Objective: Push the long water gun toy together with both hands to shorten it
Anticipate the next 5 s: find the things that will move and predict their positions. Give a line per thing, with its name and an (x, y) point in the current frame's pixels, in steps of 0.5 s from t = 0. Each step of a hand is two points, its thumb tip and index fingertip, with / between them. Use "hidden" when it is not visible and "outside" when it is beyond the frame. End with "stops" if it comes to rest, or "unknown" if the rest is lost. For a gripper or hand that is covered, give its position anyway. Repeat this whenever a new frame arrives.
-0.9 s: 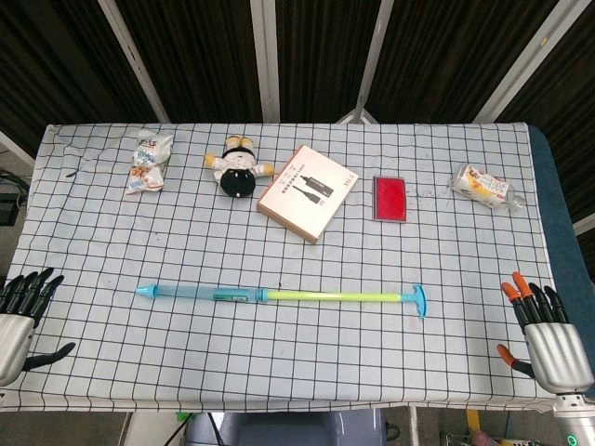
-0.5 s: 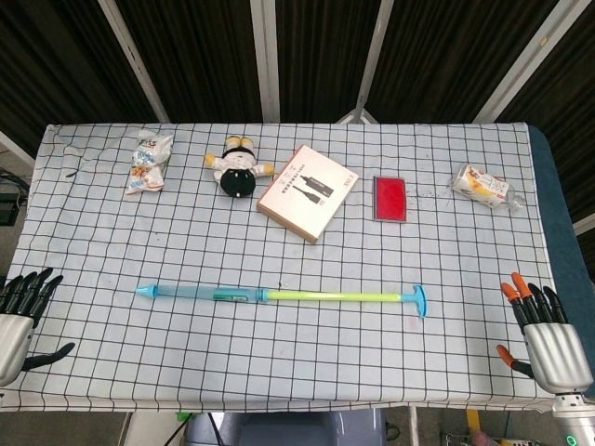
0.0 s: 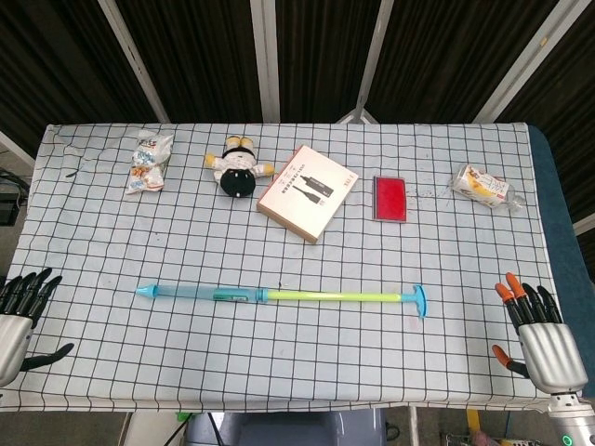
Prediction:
left hand: (73, 345)/(61, 277) (73, 345)/(61, 277) (74, 346)/(63, 278) (77, 347)/(67, 279) (78, 346)/(68, 278) (79, 346)/(70, 278) (86, 346)/(79, 279) (115, 324)/(118, 277) (144, 307)/(147, 274) (153, 302)/(155, 276) (161, 301)/(163, 279)
right hand: (494, 347)/(497, 284) (481, 341)/(482, 280) (433, 319)/(429, 282) (409, 309)/(405, 282) (402, 308)/(399, 288) (403, 304)/(401, 291) stops

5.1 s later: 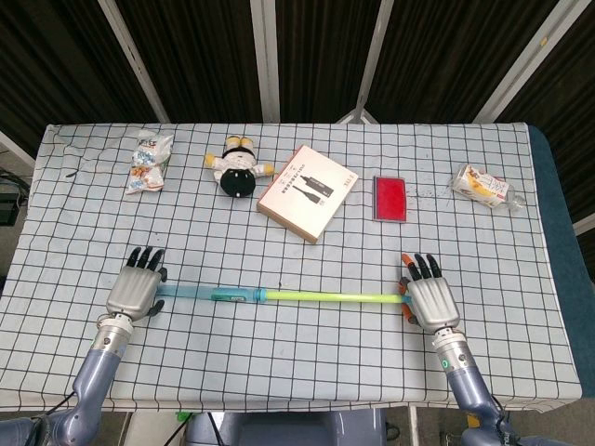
blue and green water gun toy: (280, 295) (280, 295) (280, 295) (279, 294) (277, 293) (276, 294) (270, 297) (266, 300) (264, 303) (267, 305) (269, 308)
left hand: (163, 301)/(165, 280) (161, 301)/(162, 282) (158, 300)/(158, 283) (159, 296)/(159, 280) (163, 295)/(163, 279) (171, 297)/(171, 280) (178, 297)/(178, 282) (188, 298)/(188, 282) (194, 299)/(193, 283) (193, 305)/(196, 275) (178, 317)/(184, 262)
right hand: (403, 304)/(402, 293) (403, 304)/(402, 293) (403, 304)/(402, 293) (400, 303)/(399, 292) (393, 301)/(391, 290) (380, 303)/(378, 292) (362, 308)/(360, 296) (344, 313)/(342, 302) (335, 317)/(332, 306) (344, 314)/(337, 287) (375, 311)/(364, 263)

